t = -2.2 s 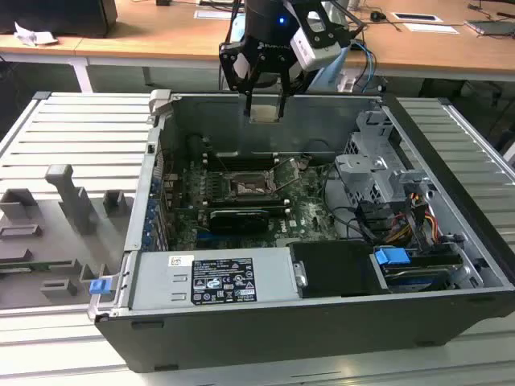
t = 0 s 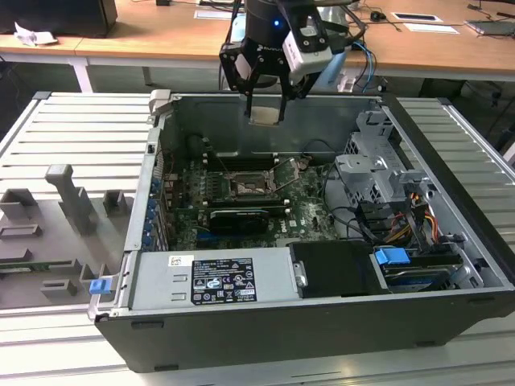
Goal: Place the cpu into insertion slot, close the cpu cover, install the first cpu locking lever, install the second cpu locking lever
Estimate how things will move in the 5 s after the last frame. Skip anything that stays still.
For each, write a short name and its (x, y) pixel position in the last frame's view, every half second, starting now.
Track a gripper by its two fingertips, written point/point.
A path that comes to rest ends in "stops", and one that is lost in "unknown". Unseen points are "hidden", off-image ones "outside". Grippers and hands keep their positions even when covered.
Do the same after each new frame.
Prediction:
gripper: (278, 121)/(251, 118) (279, 122)/(251, 118) (279, 123)/(252, 118) (279, 124)/(252, 118) (280, 124)/(253, 119) (280, 126)/(254, 119) (280, 127)/(254, 119) (280, 128)/(255, 120) stops

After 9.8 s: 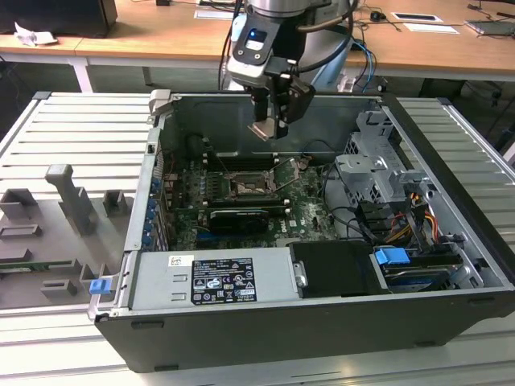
silver cpu chip: (266, 129) (266, 129) (266, 130) (266, 132) (266, 135) (266, 137) (266, 140) (266, 144) (266, 147) (265, 150) (265, 153)
gripper: (279, 140)/(262, 126) (278, 141)/(263, 126) (277, 143)/(264, 127) (277, 144)/(265, 128) (276, 147)/(266, 130) (275, 151)/(266, 134) (275, 154)/(266, 138) (274, 157)/(266, 140) (274, 160)/(266, 143) (273, 163)/(265, 146) (273, 166)/(265, 149)

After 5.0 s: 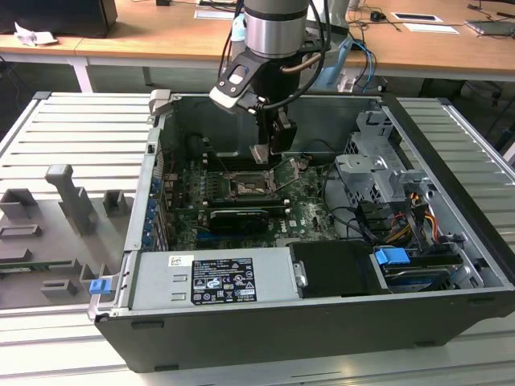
silver cpu chip: (265, 153) (264, 155) (264, 158) (264, 160) (264, 162) (264, 164) (264, 165) (264, 168) (264, 170) (264, 173) (264, 176)
gripper: (273, 166)/(265, 149) (273, 169)/(265, 152) (272, 171)/(264, 155) (272, 173)/(264, 157) (272, 175)/(264, 158) (271, 177)/(264, 160) (271, 178)/(263, 161) (271, 180)/(263, 163) (270, 183)/(264, 166) (269, 187)/(264, 170) (268, 190)/(265, 173)

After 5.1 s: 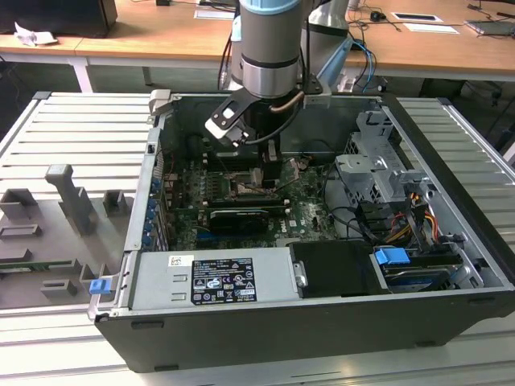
silver cpu chip: (264, 176) (260, 175) (257, 175) (254, 177) (252, 178) (250, 180) (250, 181) stops
gripper: (267, 190)/(264, 173) (263, 188)/(261, 172) (256, 188)/(254, 172) (252, 191)/(250, 174) (252, 193)/(250, 177) stops

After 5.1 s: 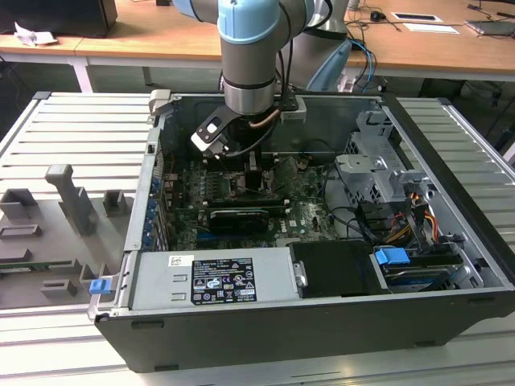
gripper: (252, 197)/(250, 178) (252, 197)/(250, 178) (252, 195)/(250, 176) (252, 192)/(250, 178) (251, 186)/(251, 184) (251, 185)/(251, 184) (251, 184)/(251, 184) (251, 183)/(251, 183) (254, 183)/(254, 183) stops

